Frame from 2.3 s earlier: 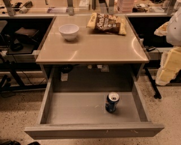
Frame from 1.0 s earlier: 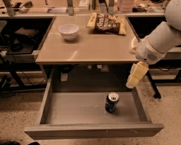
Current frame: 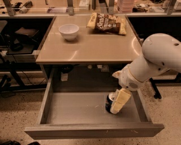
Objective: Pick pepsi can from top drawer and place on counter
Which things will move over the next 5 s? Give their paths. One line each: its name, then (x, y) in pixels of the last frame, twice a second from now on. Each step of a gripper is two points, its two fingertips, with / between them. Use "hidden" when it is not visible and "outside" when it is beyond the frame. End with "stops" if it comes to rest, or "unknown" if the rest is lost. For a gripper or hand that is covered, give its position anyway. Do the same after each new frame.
blue pepsi can: (112, 103) (112, 103) (112, 103) (112, 103) (112, 103) (112, 103) (113, 102) (114, 101) (114, 101) (115, 100) (115, 99)
robot gripper with yellow fingers: (113, 112)/(113, 75) (112, 111)/(114, 75) (108, 106)/(114, 75) (105, 107)/(111, 77) (98, 108)/(105, 82) (98, 108)/(106, 84) (103, 107)/(111, 86) (108, 106)/(115, 87) (108, 106)/(114, 89) (108, 103)/(112, 90) (109, 99)/(111, 91)

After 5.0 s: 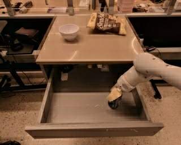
blue pepsi can: (115, 99) (116, 97) (122, 91) (132, 80) (135, 76) (134, 69) (132, 63) (136, 57) (141, 51) (146, 48) (141, 44)
robot gripper with yellow fingers: (109, 99)/(111, 91) (110, 98)/(112, 90) (115, 92)/(117, 85) (124, 79)/(127, 73) (127, 75)/(130, 69) (126, 68)/(129, 62) (123, 59)/(127, 54) (125, 53)/(129, 48) (129, 47)/(134, 42) (133, 44)/(138, 39) (129, 41)/(133, 36)

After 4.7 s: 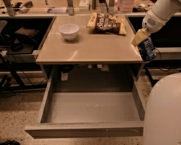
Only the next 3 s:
blue pepsi can: (146, 48) (136, 43) (124, 39) (123, 39) (123, 39) (122, 40) (122, 43)
robot gripper with yellow fingers: (134, 44)/(139, 39) (125, 40)/(130, 35) (113, 36)/(118, 31) (112, 36)/(118, 31) (112, 37)/(117, 31) (111, 38)/(117, 29) (108, 40)/(116, 24)

